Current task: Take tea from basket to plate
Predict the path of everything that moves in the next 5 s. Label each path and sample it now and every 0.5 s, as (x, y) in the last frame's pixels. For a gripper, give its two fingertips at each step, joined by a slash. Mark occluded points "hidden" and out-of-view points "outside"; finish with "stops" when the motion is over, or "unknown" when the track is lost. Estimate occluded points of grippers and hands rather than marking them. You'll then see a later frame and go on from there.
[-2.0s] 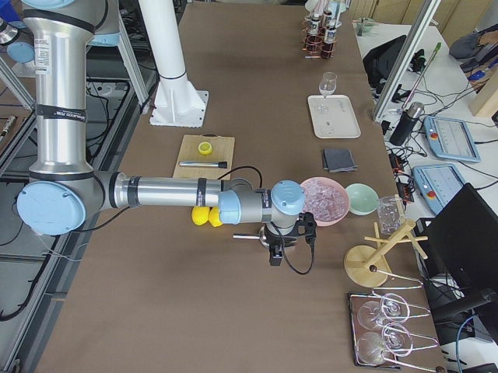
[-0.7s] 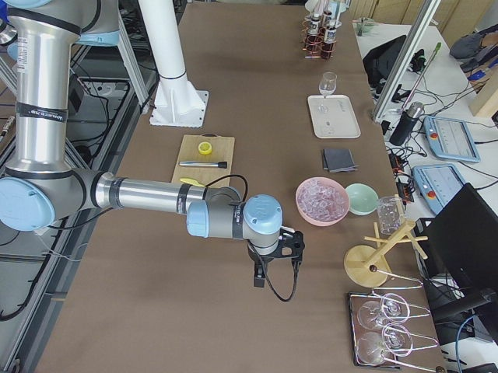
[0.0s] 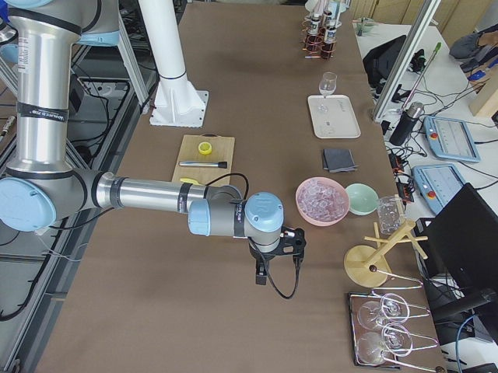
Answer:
copper wire basket: (320, 36) (320, 36) (320, 36) (320, 36) (320, 36) (320, 36) (320, 36) (320, 36) (318, 33) (316, 28) (314, 23)
tea bottle: (329, 40) (329, 40) (329, 40) (329, 40) (329, 40) (329, 40) (329, 40) (329, 40) (329, 37) (328, 32) (327, 27)
tea bottle: (313, 33) (313, 33) (313, 33) (313, 33) (313, 33) (313, 33) (313, 33) (313, 33) (311, 31) (308, 25) (306, 20)
tea bottle: (325, 28) (325, 28) (325, 28) (325, 28) (325, 28) (325, 28) (325, 28) (325, 28) (323, 25) (319, 19) (317, 14)

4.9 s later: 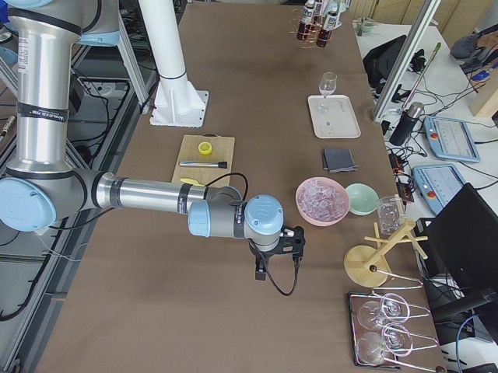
copper wire basket: (314, 24) (317, 20) (316, 18) (305, 21) (291, 36) (278, 52) (267, 69) (262, 76) (258, 84) (261, 89) (265, 94)
tea bottle: (327, 28) (329, 24) (327, 22) (319, 26) (305, 40) (293, 56) (283, 74) (276, 83) (269, 93) (273, 96) (277, 100)
tea bottle: (306, 21) (309, 16) (307, 14) (297, 17) (282, 30) (269, 46) (259, 62) (254, 70) (250, 77) (253, 83) (256, 89)
tea bottle: (316, 15) (320, 12) (319, 10) (310, 11) (296, 23) (284, 38) (274, 56) (273, 64) (271, 72) (273, 76) (276, 81)
robot's left gripper: outside outside outside outside outside (286, 4)/(282, 5) (282, 20)/(277, 21) (275, 35)/(270, 35) (273, 40)/(268, 40) (267, 47)/(263, 47) (267, 52)/(262, 52)

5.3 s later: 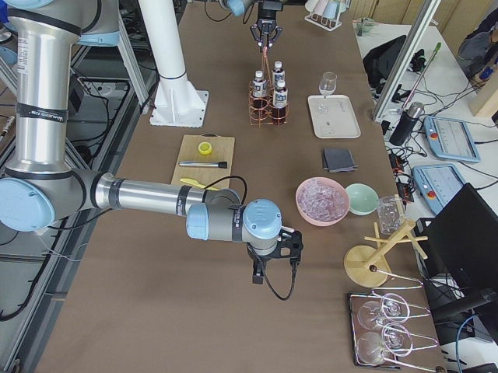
tea bottle: (279, 103) (276, 104) (273, 105) stops
robot's right gripper: (262, 247)/(259, 275) (262, 248)/(258, 276) (265, 245)/(261, 274) (281, 218)/(277, 244) (284, 169)/(279, 188) (286, 129)/(276, 145) (279, 110)/(269, 125) (278, 99)/(268, 112) (279, 90)/(268, 102) (281, 83)/(270, 96) (282, 84)/(272, 95)

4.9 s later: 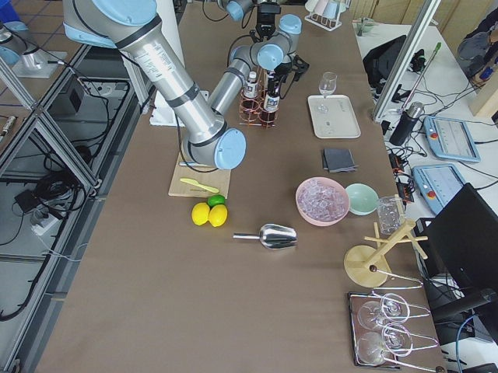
copper wire basket: (259, 99) (260, 99) (261, 99) (262, 99) (260, 99) (262, 97) (266, 94) (277, 75) (287, 57) (299, 41) (313, 36)
tea bottle: (271, 105) (271, 105) (274, 102) (282, 92) (294, 82) (313, 93) (329, 103) (330, 108) (332, 113) (333, 117) (333, 117)
tea bottle: (250, 93) (250, 93) (251, 94) (252, 94) (251, 93) (253, 91) (257, 87) (270, 70) (283, 52) (295, 37) (307, 30)
tea bottle: (268, 85) (269, 85) (269, 85) (269, 85) (270, 85) (272, 85) (275, 82) (286, 65) (298, 48) (309, 33) (321, 25)
robot's left gripper: (267, 57)/(262, 57) (267, 57)/(262, 57) (267, 57)/(262, 57) (267, 57)/(262, 57) (267, 57)/(262, 57) (267, 55)/(262, 55) (271, 47)/(266, 47) (281, 29)/(276, 29) (298, 10)/(294, 11) outside outside
robot's right gripper: (282, 83)/(272, 95) (275, 89)/(268, 97) (276, 89)/(272, 94) (281, 82)/(277, 87) (296, 65)/(292, 71) (316, 65)/(312, 70) (335, 86)/(332, 92) (338, 96)/(335, 101) (336, 99)/(334, 104) (336, 90)/(332, 102) (328, 89)/(324, 104)

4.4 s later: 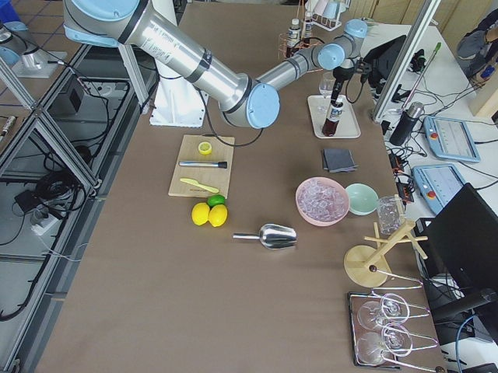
copper wire basket: (296, 43) (310, 37) (324, 31) (327, 31) (327, 34) (325, 37) (323, 39) stops
tea bottle: (293, 39) (304, 32) (316, 25) (319, 26) (320, 29) (319, 32) (318, 35) stops
tea bottle: (307, 34) (319, 27) (331, 20) (332, 20) (333, 23) (333, 27) (332, 29) (330, 31) stops
robot's left gripper: outside outside outside outside outside outside outside outside/(331, 0) outside outside outside
robot's right gripper: (336, 94)/(332, 103) (334, 84)/(329, 99) (301, 120)/(297, 138) (272, 173)/(269, 195) (262, 199)/(258, 222) (262, 204)/(258, 227) (268, 205)/(265, 227) (274, 218)/(271, 242) (277, 221)/(274, 245) stops

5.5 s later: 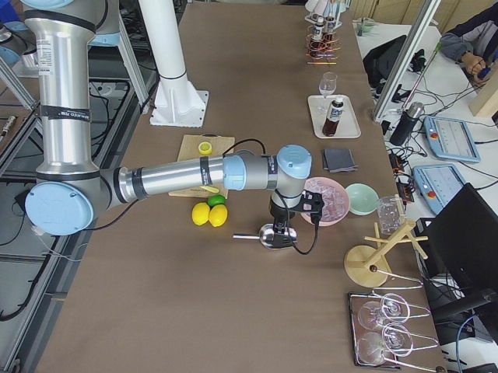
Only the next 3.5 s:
robot's left gripper: outside outside outside outside outside outside/(276, 0) outside outside

